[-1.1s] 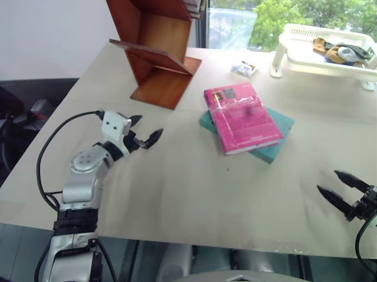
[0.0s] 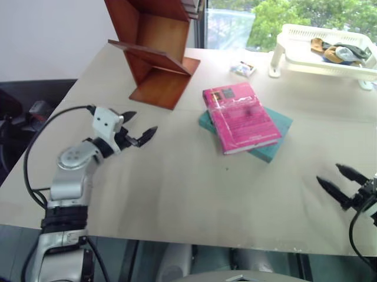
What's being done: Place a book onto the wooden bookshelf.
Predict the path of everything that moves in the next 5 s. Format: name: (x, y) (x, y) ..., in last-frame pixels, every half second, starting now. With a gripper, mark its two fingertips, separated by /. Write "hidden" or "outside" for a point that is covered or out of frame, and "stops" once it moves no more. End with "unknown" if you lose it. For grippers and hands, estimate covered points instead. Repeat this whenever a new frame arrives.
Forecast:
pink book: (240, 117) (240, 117) (234, 116) (231, 115) (224, 127) (213, 146) (211, 150) (212, 150) (214, 150) (216, 150) (220, 147)
teal book: (247, 125) (247, 125) (241, 122) (237, 121) (230, 132) (220, 149) (220, 153) (220, 153) (223, 153) (225, 153) (230, 152)
left gripper: (137, 112)/(158, 126) (120, 99)/(128, 131) (105, 103)/(113, 133) (100, 117)/(110, 144) (99, 118)/(109, 145) (97, 119)/(108, 145) (106, 127)/(115, 153) (134, 151)/(142, 170) (171, 169)/(176, 179) (191, 162)/(189, 171) (199, 153)/(195, 161)
right gripper: (316, 176)/(336, 164) (307, 135)/(327, 127) (284, 115)/(301, 110) (268, 116)/(282, 113) (258, 132)/(271, 125) (250, 154)/(261, 137) (262, 155)/(270, 137) (313, 163)/(318, 138) (368, 177)/(364, 145) (369, 188)/(364, 150) (368, 191)/(364, 153)

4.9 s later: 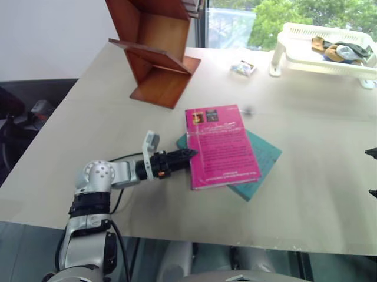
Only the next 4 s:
pink book: (220, 146) (226, 134) (240, 77) (245, 24) (224, 9) (185, 25) (150, 40) (145, 40) (143, 40)
left gripper: (199, 152)/(195, 161) (202, 147)/(199, 151) (211, 105)/(208, 109) (212, 41)/(209, 36) (194, 16)/(191, 3) (161, 29)/(160, 16) (133, 42)/(133, 28) (119, 42)/(118, 24) (94, 56)/(88, 22)

